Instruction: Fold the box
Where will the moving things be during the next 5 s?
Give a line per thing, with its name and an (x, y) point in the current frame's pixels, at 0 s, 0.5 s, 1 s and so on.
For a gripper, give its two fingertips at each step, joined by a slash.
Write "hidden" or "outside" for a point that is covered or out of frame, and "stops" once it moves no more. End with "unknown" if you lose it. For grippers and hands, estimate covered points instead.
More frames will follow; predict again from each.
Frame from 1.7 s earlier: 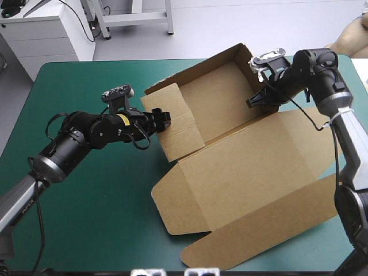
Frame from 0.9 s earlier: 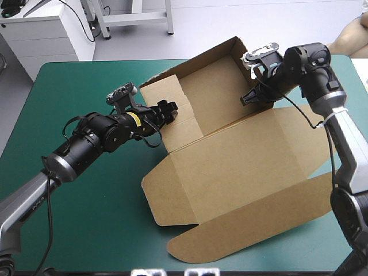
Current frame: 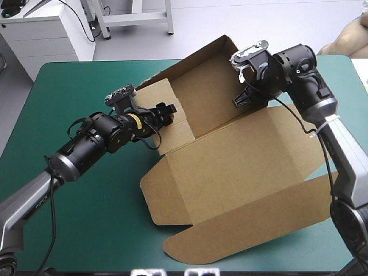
brown cardboard box: (229, 153) (223, 149) (223, 150) (222, 148) (228, 153) (229, 154) (236, 154) (235, 151) (230, 147) (225, 146) (225, 142)
left gripper: (175, 109)/(173, 118) (170, 104)/(166, 115) (169, 105)/(165, 115) (167, 105)/(162, 116) (170, 110)/(166, 120) (166, 111)/(164, 122) (172, 119)/(169, 130) (176, 119)/(169, 130) (174, 110)/(166, 121) (170, 100)/(164, 112) (168, 97)/(162, 110)
right gripper: (243, 103)/(250, 105) (240, 103)/(247, 105) (239, 103)/(246, 105) (239, 103)/(246, 105) (241, 104)/(247, 106) (241, 104)/(248, 105) (245, 103)/(252, 104) (245, 102)/(252, 103) (240, 102)/(247, 103) (234, 103)/(241, 104) (234, 102)/(241, 103)

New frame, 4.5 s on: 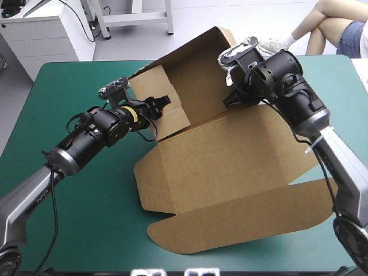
brown cardboard box: (225, 146) (225, 142) (224, 140) (224, 137) (221, 135) (221, 139) (223, 144) (219, 144) (221, 137) (223, 129) (220, 126)
left gripper: (170, 100)/(164, 112) (168, 97)/(162, 110) (167, 98)/(158, 111) (164, 101)/(154, 112) (163, 103)/(152, 112) (162, 101)/(152, 111) (160, 102)/(153, 112) (163, 112)/(154, 120) (165, 108)/(156, 118) (166, 105)/(158, 116) (164, 102)/(155, 113)
right gripper: (234, 103)/(241, 104) (234, 102)/(241, 103) (236, 100)/(243, 101) (240, 98)/(247, 99) (239, 97)/(246, 98) (237, 97)/(244, 99) (236, 99)/(243, 100) (234, 100)/(241, 101) (235, 94)/(242, 95) (236, 89)/(243, 90) (238, 87)/(245, 88)

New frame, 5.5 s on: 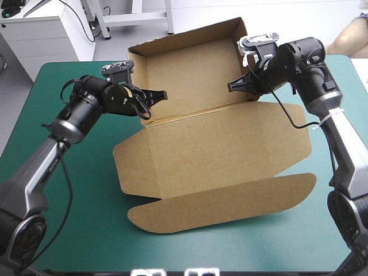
brown cardboard box: (212, 130) (208, 154) (205, 157) (203, 160) (200, 163) (200, 164) (200, 164) (200, 164) (220, 142) (282, 109) (313, 131)
left gripper: (156, 101)/(145, 107) (158, 120)/(149, 120) (162, 115)/(150, 115) (166, 109)/(150, 110) (171, 102)/(151, 104) (117, 38)/(101, 42) (78, 134)/(71, 109) (84, 223)/(76, 185) (95, 242)/(86, 205) (96, 238)/(85, 200) (95, 237)/(85, 198)
right gripper: (241, 91)/(249, 92) (240, 116)/(247, 116) (236, 116)/(247, 116) (232, 115)/(247, 114) (227, 114)/(247, 113) (236, 107)/(254, 106) (232, 124)/(250, 121) (240, 130)/(246, 130) (248, 100)/(255, 101) (322, 78)/(328, 79) (355, 102)/(360, 104)

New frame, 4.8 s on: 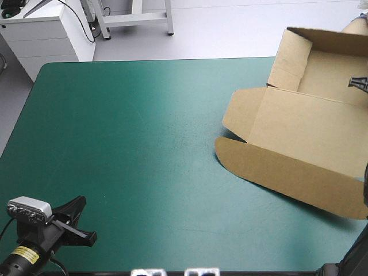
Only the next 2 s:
brown cardboard box: (321, 124) (302, 140) stops
right gripper: (363, 92)/(367, 94) (344, 115)/(351, 116) (342, 105)/(363, 107) (291, 109)/(306, 96) (273, 192)/(279, 164)

